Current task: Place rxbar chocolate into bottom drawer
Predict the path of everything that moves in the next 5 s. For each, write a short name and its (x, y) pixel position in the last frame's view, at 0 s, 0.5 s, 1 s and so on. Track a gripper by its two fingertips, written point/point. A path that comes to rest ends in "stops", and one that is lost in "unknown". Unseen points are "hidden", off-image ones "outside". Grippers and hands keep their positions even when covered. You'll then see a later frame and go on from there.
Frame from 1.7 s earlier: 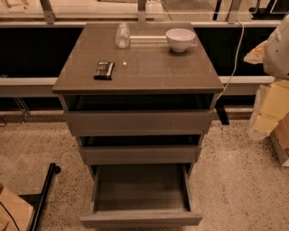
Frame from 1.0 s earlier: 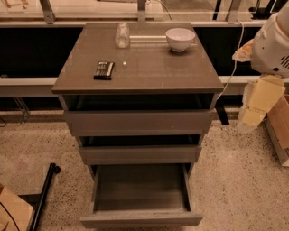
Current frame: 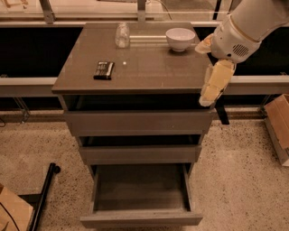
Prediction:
robot gripper with yellow fingers: (204, 105)/(196, 49) (196, 101)/(192, 47) (179, 90)/(181, 40) (160, 80)/(166, 35) (144, 78)/(153, 40) (137, 80)/(146, 43) (130, 81)/(139, 45) (121, 82)/(131, 48) (108, 83)/(117, 49) (99, 84)/(110, 52) (94, 85)/(104, 55)

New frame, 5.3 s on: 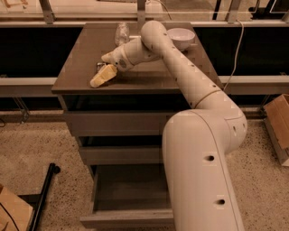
black rxbar chocolate bar: (104, 71) (103, 71) (102, 71) (102, 71) (102, 70) (111, 67) (137, 56) (157, 51) (160, 64) (160, 87) (159, 95)
robot gripper with yellow fingers: (92, 85)/(102, 58) (91, 82)/(98, 60) (91, 80)/(95, 62) (91, 79)/(95, 63) (91, 78)/(94, 64) (99, 75)/(103, 60) (125, 65)/(130, 47) (143, 61)/(149, 40) (147, 75)/(149, 55) (147, 99)/(147, 81) (147, 107)/(146, 90)

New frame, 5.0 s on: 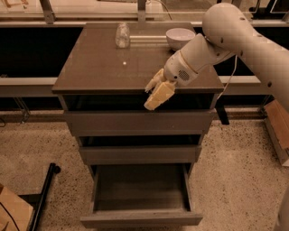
black rxbar chocolate bar: (159, 95) (162, 106) (164, 119) (166, 130) (173, 139) (170, 143) (167, 148) (164, 158) (165, 164) (165, 169) (165, 172)
robot gripper with yellow fingers: (147, 107)/(146, 90) (150, 118)/(148, 100) (154, 132)/(153, 113) (159, 143)/(158, 124) (165, 151)/(165, 133) (162, 155)/(162, 137) (159, 160)/(158, 142) (157, 169)/(157, 151) (157, 174)/(158, 157) (156, 178)/(159, 162) (156, 180)/(159, 165)

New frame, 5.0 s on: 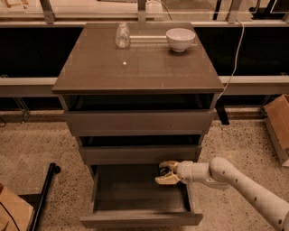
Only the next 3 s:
black rxbar chocolate bar: (165, 172) (162, 175) (158, 179) (157, 183) (155, 188) (153, 191) (153, 191)
robot gripper with yellow fingers: (156, 180)/(159, 165) (153, 183)/(156, 168) (149, 186)/(152, 172) (149, 190)/(152, 176) (147, 195)/(149, 182) (145, 198)/(147, 186) (144, 197)/(148, 184)

